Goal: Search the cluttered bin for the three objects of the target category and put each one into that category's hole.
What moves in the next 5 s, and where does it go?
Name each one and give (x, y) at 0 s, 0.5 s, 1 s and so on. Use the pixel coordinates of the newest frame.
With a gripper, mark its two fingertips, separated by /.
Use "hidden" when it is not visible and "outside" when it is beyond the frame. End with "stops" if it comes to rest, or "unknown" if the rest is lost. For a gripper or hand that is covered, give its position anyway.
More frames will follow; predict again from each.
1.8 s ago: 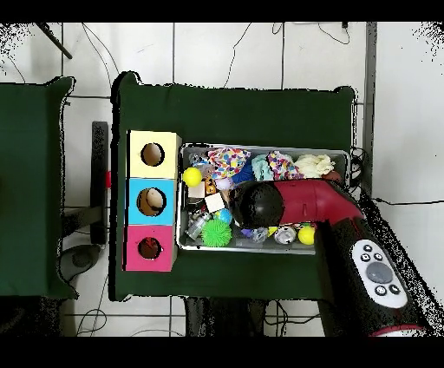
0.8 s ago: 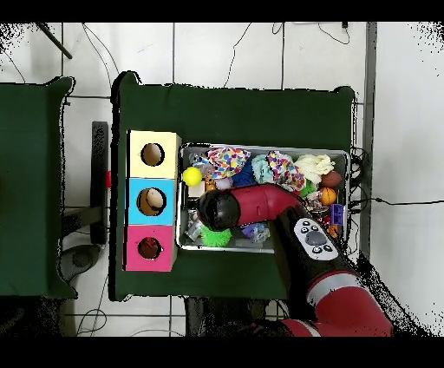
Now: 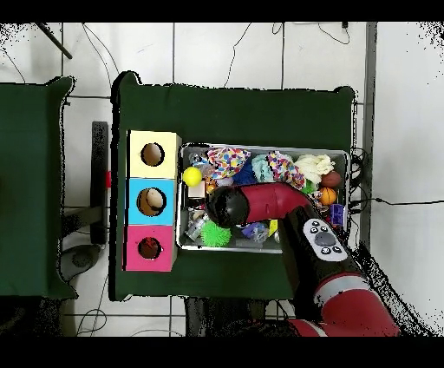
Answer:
gripper: (218, 197)/(230, 195) (230, 192)/(243, 190) (245, 189)/(258, 188) (266, 186)/(279, 185) (274, 187)/(287, 187) (257, 191)/(271, 190) (243, 193)/(257, 191) (225, 197)/(238, 195) (214, 198)/(226, 196) (209, 191)/(222, 188) (208, 183)/(221, 180)

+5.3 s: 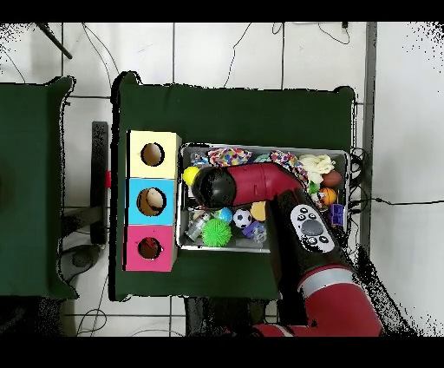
polka-dot cloth: (228, 162) (230, 163) (238, 162) (248, 160) (263, 156) (269, 159) (269, 165) stops
polka-dot cloth: (286, 170) (286, 170) (286, 170) (286, 170) (289, 171) (292, 172) stops
gripper: (209, 180)/(222, 177) (210, 177)/(223, 175) (219, 175)/(232, 173) (232, 172)/(244, 171) (265, 169)/(278, 170) (285, 172)/(298, 174) (280, 191)/(294, 192) (260, 217)/(274, 218) (253, 226)/(266, 225) (259, 227)/(272, 227) (283, 231)/(297, 233)

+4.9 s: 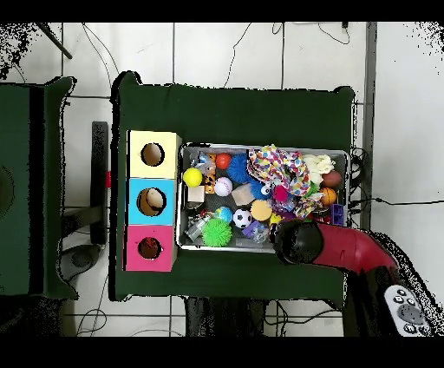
wooden cube: (242, 195) (242, 195) (242, 195) (240, 197) (236, 201) (231, 203) hidden (231, 202) stops
polka-dot cloth: (269, 165) (269, 165) (267, 162) (264, 161) (260, 160) (253, 160) (261, 162) stops
polka-dot cloth: (294, 174) (294, 174) (292, 170) (288, 168) (283, 168) (275, 169) (284, 171) stops
magenta spiky ball: (280, 193) (280, 193) (280, 192) (276, 190) (273, 191) hidden (266, 196) stops
gripper: (279, 231)/(293, 232) (294, 215)/(309, 217) (291, 187)/(304, 189) (284, 177)/(297, 179) (273, 175)/(286, 175) (247, 182)/(260, 181) (228, 196)/(241, 194) (226, 206)/(239, 206) (248, 212)/(262, 213) (271, 203)/(286, 205) (288, 178)/(303, 180)

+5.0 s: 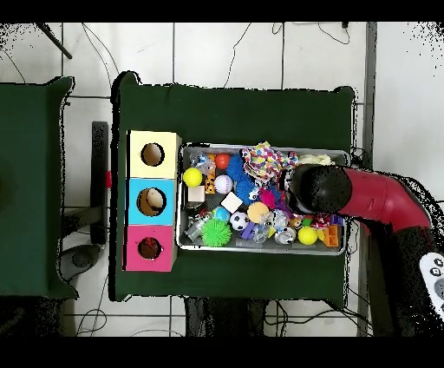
polka-dot cloth: (262, 162) (262, 162) (262, 162) (262, 162) (263, 162) (263, 162) (256, 162) (235, 160) (224, 169) stops
polka-dot cloth: (284, 170) (284, 171) (287, 171) (286, 171) (283, 171) (282, 171) (271, 171) (246, 175) (237, 181) (237, 181) (237, 186)
gripper: (288, 178)/(303, 180) (298, 167)/(312, 168) (301, 162)/(315, 163) (300, 159)/(314, 160) (297, 169)/(310, 170) (296, 171)/(308, 171) (284, 169)/(297, 169) (261, 170)/(274, 170) (242, 181)/(255, 182) (242, 180)/(254, 182) (241, 189)/(254, 191)

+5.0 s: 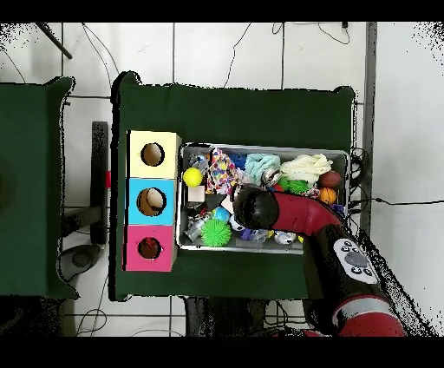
polka-dot cloth: (237, 186) (236, 187) (235, 187) (234, 187) (234, 187) (232, 187) (238, 196) (240, 200) stops
gripper: (241, 189)/(254, 191) (239, 187)/(251, 189) (239, 185)/(251, 188) (237, 188)/(249, 192) (237, 187)/(248, 192) (235, 190)/(247, 195) (239, 219)/(252, 223) (286, 219)/(300, 224) (316, 201)/(329, 204) (313, 182)/(326, 183) (305, 174)/(318, 175)

